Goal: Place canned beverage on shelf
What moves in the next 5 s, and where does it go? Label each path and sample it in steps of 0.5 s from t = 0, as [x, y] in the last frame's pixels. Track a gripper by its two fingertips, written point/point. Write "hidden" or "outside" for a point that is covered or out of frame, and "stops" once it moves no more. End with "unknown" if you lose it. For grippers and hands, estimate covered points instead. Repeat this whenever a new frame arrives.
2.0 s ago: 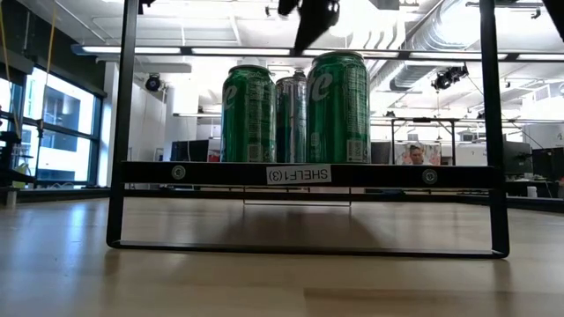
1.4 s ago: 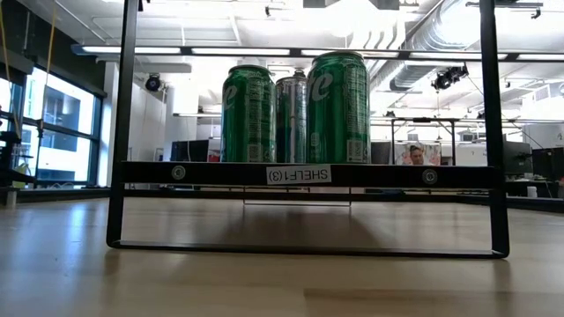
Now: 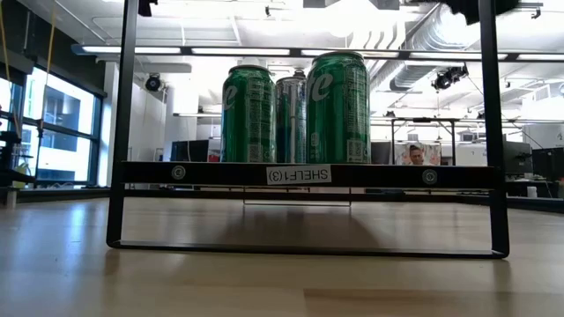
green soda can: [338, 112] [338, 112] [338, 112] [338, 112] [334, 113] [327, 114] [326, 114] [326, 114] [324, 115] [320, 117] [316, 119]
robot's right gripper: outside [425, 67]/[428, 71] [391, 76]/[391, 76] [370, 85]/[370, 85] [363, 85]/[363, 85] [338, 81]/[338, 81] [330, 75]/[330, 75] [351, 73]/[351, 73] [344, 93]/[344, 93] [334, 102]/[334, 102] [345, 96]/[345, 96]

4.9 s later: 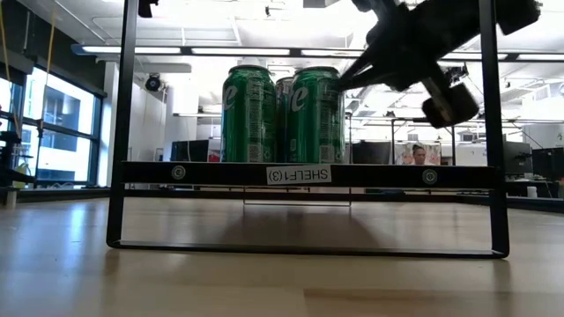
green soda can: [316, 119] [315, 119] [314, 119] [305, 119] [299, 119] stops
robot's right gripper: [335, 89]/[335, 89] [350, 112]/[350, 112] [344, 115]/[344, 115] [334, 107]/[334, 107] [339, 80]/[339, 80] outside outside outside outside outside outside

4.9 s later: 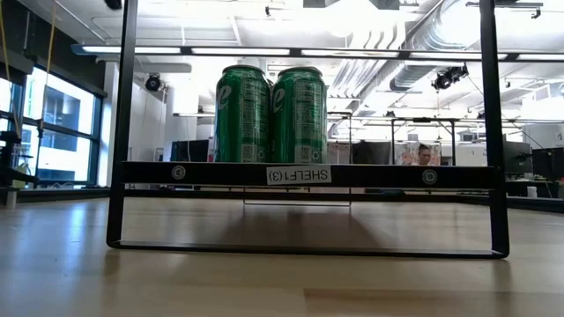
robot's left gripper: outside outside [129, 3]/[129, 3] [135, 13]/[135, 13] [135, 13]/[135, 13] [135, 14]/[135, 14] [136, 18]/[136, 18] [136, 18]/[136, 18] [130, 14]/[130, 14] [133, 38]/[133, 38] [133, 57]/[133, 57]
robot's right gripper: outside outside outside outside outside [449, 22]/[449, 22] [438, 80]/[438, 80] [438, 81]/[438, 81] [443, 73]/[443, 73] stops

